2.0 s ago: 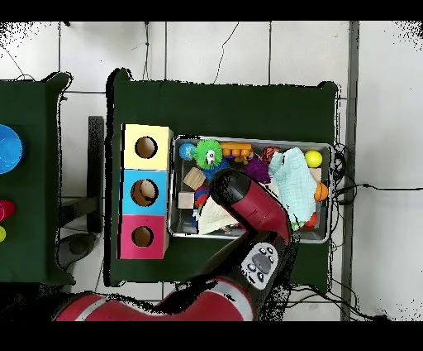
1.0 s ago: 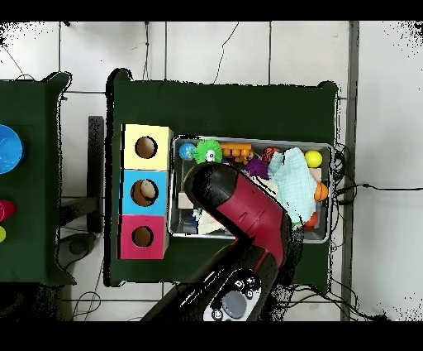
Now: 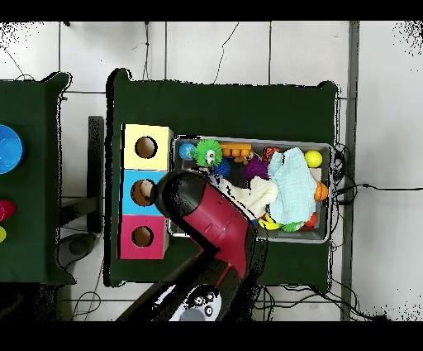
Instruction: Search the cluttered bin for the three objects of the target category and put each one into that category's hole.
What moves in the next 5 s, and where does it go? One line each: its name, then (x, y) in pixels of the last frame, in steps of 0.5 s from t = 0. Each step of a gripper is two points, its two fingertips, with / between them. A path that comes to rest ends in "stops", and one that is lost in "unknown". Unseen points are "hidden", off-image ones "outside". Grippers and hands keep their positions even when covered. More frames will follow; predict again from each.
gray plush animal: (211, 181) (201, 183) (194, 183) (180, 188) (166, 195) (163, 194) (157, 191) (146, 190) (145, 187) (147, 183) (151, 179)
yellow plastic cup: (0, 234) (0, 234) (0, 235) (9, 247) (25, 263) (28, 257) (31, 245) (31, 244) (30, 251) stops
gripper: (208, 183)/(208, 186) (197, 184)/(197, 187) (191, 185)/(191, 188) (177, 189)/(176, 192) (163, 191)/(162, 194) (161, 190)/(161, 193) (153, 187)/(153, 190) (141, 185)/(140, 188) (139, 183)/(138, 186) (144, 180)/(143, 182) (146, 173)/(145, 175)

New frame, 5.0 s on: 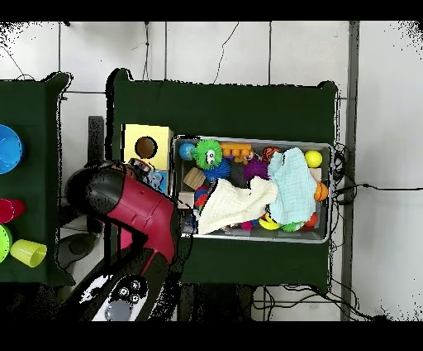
gray plush animal: (151, 179) (149, 178) (147, 185) (148, 191) (150, 194) (150, 194) (150, 194) (150, 194) (148, 192) stops
gripper: (146, 174)/(145, 176) (143, 173)/(142, 175) (138, 177)/(137, 179) (142, 186)/(140, 189) (145, 191)/(144, 193) (145, 191)/(144, 193) (145, 192)/(144, 194) (145, 191)/(144, 194) (144, 188)/(143, 191) (141, 186)/(140, 188) (144, 185)/(140, 197)

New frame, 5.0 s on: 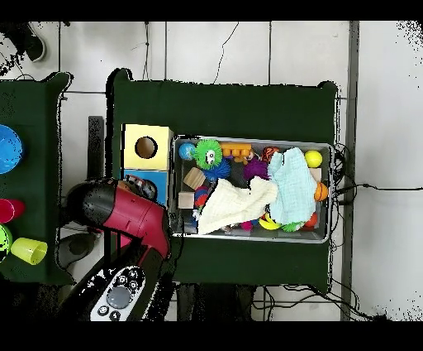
gripper: (144, 185)/(140, 197) (144, 185)/(139, 197) (144, 185)/(139, 197) (142, 185)/(138, 197) (138, 185)/(133, 198) (134, 183)/(129, 196) (134, 183)/(129, 196) (136, 183)/(131, 196) (143, 188)/(138, 200) (150, 190)/(144, 202) (150, 190)/(144, 202)

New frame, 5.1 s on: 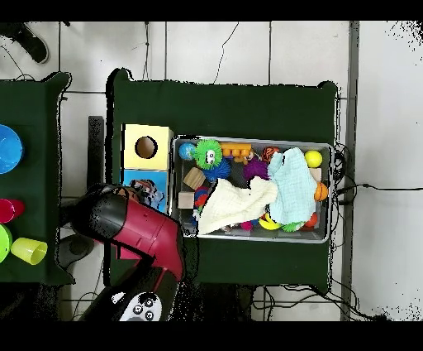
gripper: (149, 190)/(143, 202) (143, 192)/(138, 204) (143, 192)/(138, 205) (143, 192)/(138, 205) (142, 189)/(137, 201) (141, 185)/(137, 198) (142, 185)/(137, 197) (143, 184)/(138, 196) (172, 190)/(167, 204) (247, 182)/(242, 196) (277, 162)/(276, 176)

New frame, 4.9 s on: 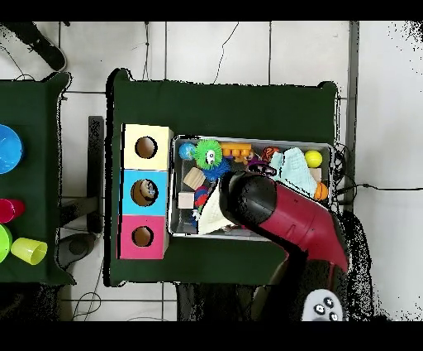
gripper: (265, 175)/(262, 189) (276, 156)/(276, 169) (268, 150)/(269, 163) (292, 146)/(293, 160) (319, 136)/(321, 149) (296, 124)/(300, 136) (270, 121)/(276, 133) (279, 125)/(283, 137) (283, 131)/(287, 143) (280, 134)/(285, 146) (284, 142)/(288, 154)

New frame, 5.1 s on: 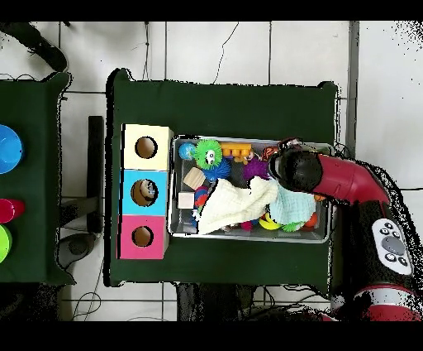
gripper: (292, 145)/(296, 157) (312, 152)/(315, 164) (306, 152)/(309, 163) (296, 151)/(300, 162) (296, 151)/(300, 162) (296, 151)/(300, 162) (293, 150)/(297, 162) (292, 150)/(296, 161) (292, 150)/(296, 161) (293, 154)/(293, 154) (288, 150)/(288, 150)

